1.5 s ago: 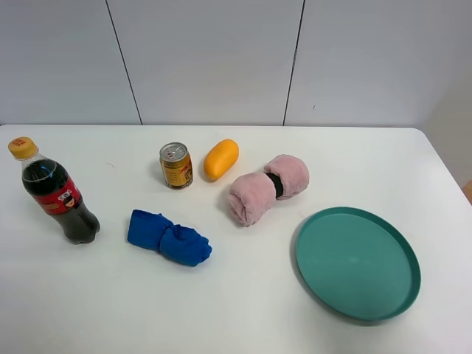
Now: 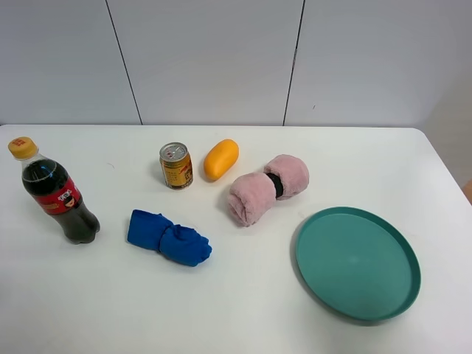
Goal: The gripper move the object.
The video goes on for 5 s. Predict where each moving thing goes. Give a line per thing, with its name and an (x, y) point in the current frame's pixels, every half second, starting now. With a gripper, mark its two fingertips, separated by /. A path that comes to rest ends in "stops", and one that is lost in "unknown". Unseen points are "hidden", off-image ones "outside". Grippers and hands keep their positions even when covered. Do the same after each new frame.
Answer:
rolled blue cloth: (169, 237) (169, 237) (169, 237) (169, 237) (169, 237) (169, 237) (169, 237) (172, 235) (250, 207) (343, 176) (355, 199)
black robot gripper: outside (32, 162)/(0, 114) (94, 143)/(77, 91) (137, 200)/(138, 160) (153, 232)/(164, 194) (150, 256)/(164, 219) (156, 261)/(169, 227) (159, 247)/(167, 228) (235, 220)/(240, 201) (327, 193)/(329, 171) (341, 214)/(342, 195)

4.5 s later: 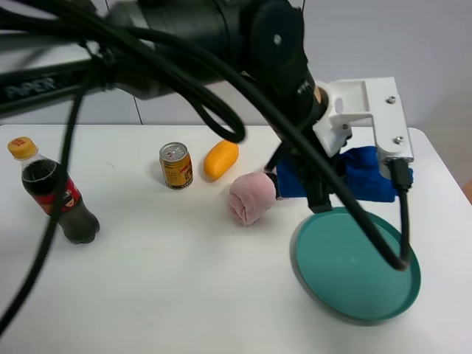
rolled blue cloth: (343, 175) (354, 198) (366, 222) (366, 239) (365, 246) (367, 253) stops
black robot gripper: (327, 192)/(328, 170) (340, 214)/(341, 194) (354, 235)/(355, 218) (356, 252)/(357, 234) (363, 254)/(360, 231) (381, 250)/(369, 217) outside outside outside outside outside

